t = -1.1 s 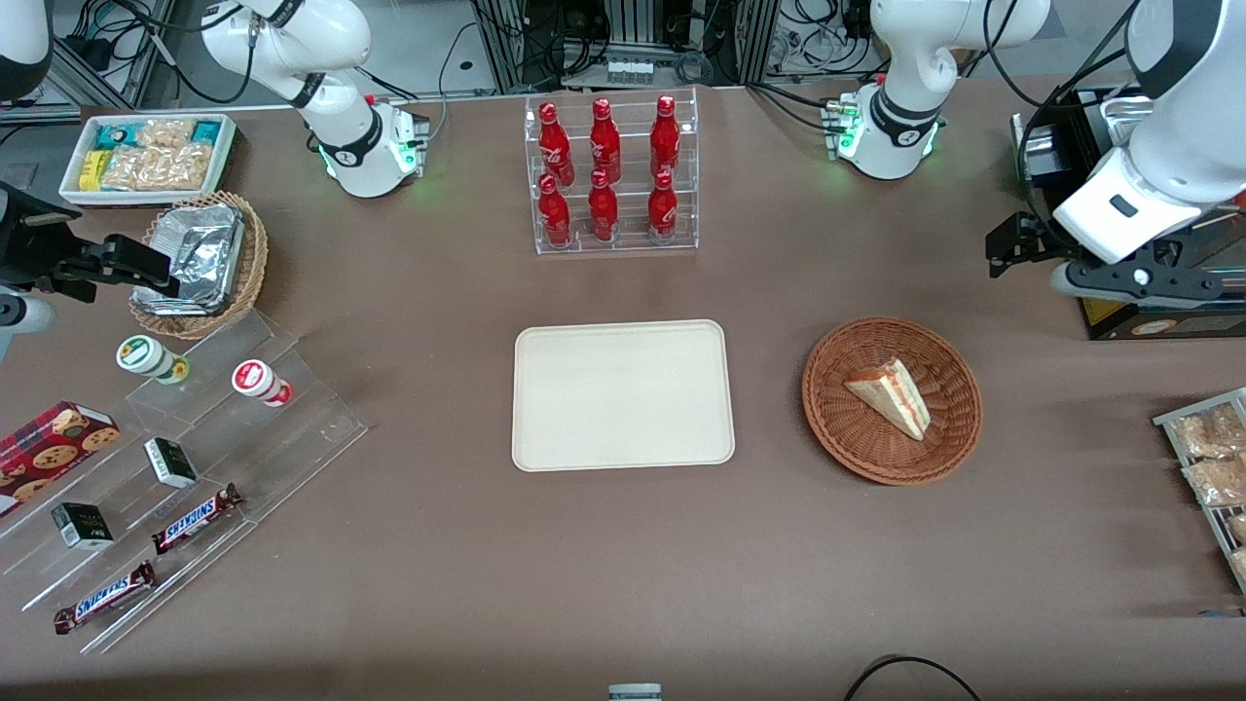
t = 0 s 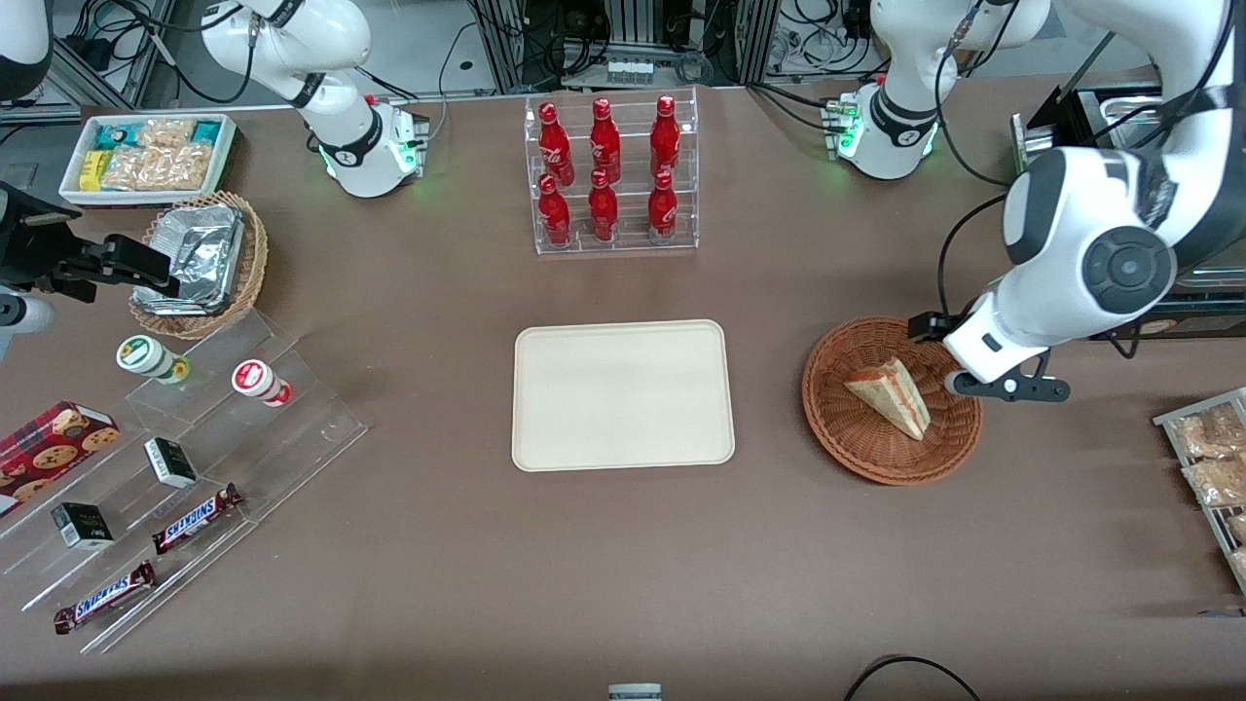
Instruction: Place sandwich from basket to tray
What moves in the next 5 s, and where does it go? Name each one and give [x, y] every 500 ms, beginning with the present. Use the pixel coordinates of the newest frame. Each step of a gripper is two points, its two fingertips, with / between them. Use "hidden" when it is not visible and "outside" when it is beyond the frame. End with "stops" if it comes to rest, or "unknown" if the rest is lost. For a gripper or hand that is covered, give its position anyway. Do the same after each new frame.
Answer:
triangular sandwich: [890, 397] [890, 397] [890, 397] [890, 397] [893, 396] [900, 394] [852, 399] [738, 405] [682, 403] [651, 401] [620, 399]
gripper: [922, 337]/[986, 342] [887, 364]/[943, 353] [885, 381]/[926, 348] [883, 397]/[912, 356] [874, 405]/[899, 364] [887, 387]/[897, 371] [854, 383]/[863, 376] [750, 385]/[761, 383] [654, 374]/[664, 373] [629, 380]/[639, 378] [617, 382]/[627, 380]

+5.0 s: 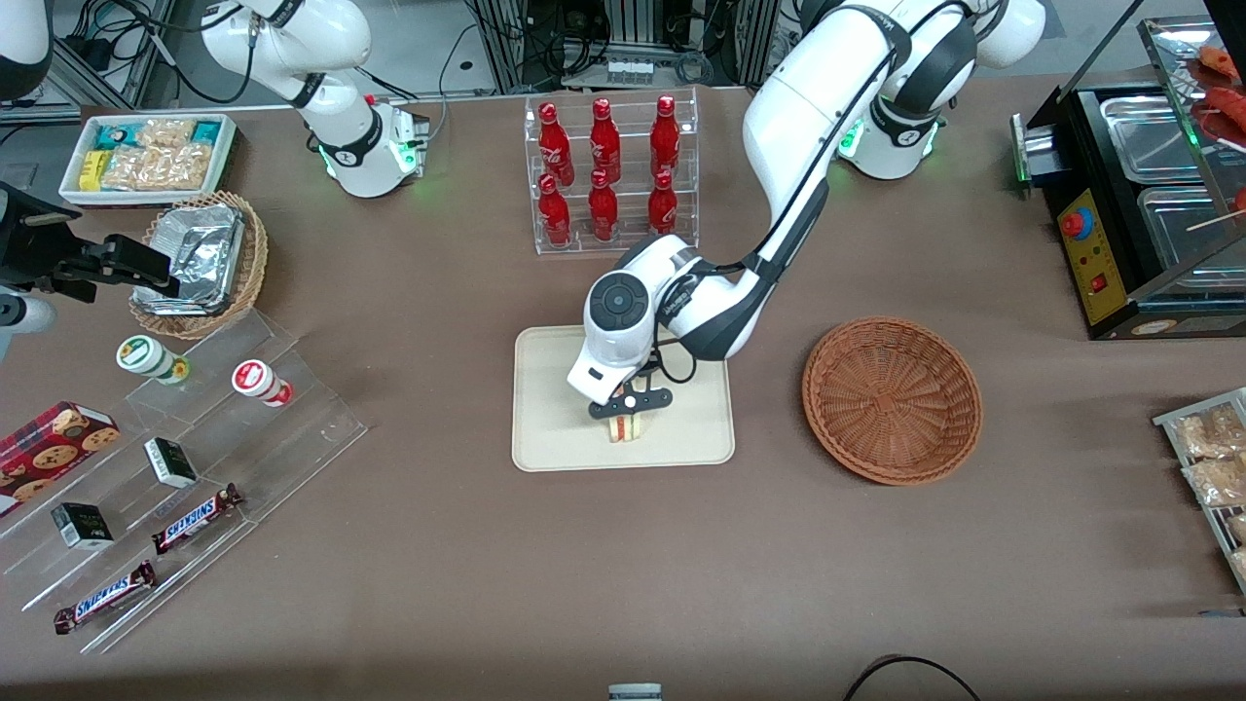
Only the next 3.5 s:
gripper: [617, 382]/[627, 380] [599, 390]/[639, 383] [582, 381]/[639, 373] [626, 399]/[687, 386] [716, 405]/[779, 392] [798, 403]/[864, 394] [906, 368]/[980, 368] [992, 304]/[1069, 309]

